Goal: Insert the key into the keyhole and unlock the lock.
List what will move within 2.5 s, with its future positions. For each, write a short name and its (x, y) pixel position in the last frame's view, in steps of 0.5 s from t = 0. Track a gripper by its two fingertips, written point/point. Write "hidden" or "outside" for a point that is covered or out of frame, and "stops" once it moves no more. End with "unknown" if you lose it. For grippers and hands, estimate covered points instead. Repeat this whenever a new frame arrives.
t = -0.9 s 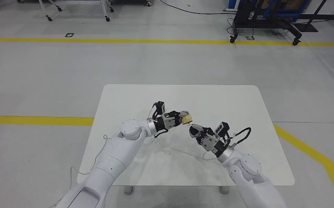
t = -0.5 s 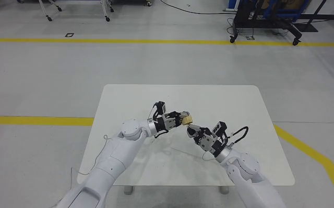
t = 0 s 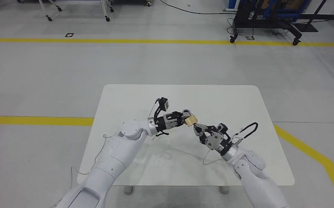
brass padlock: (190, 119) (192, 117) (190, 121) (186, 128) (183, 135) (182, 136)
small silver key: (195, 125) (197, 124) (194, 128) (189, 134) (183, 141) (182, 142)
robot's left gripper: (193, 114)/(193, 114) (192, 112)/(192, 112) (189, 113)/(189, 113) (189, 133)/(189, 133) (181, 124)/(192, 118) (172, 102)/(176, 104)
robot's right gripper: (194, 123)/(194, 123) (198, 122)/(198, 123) (226, 112)/(206, 135) (239, 112)/(215, 135) (239, 112)/(215, 135) (276, 101)/(239, 118)

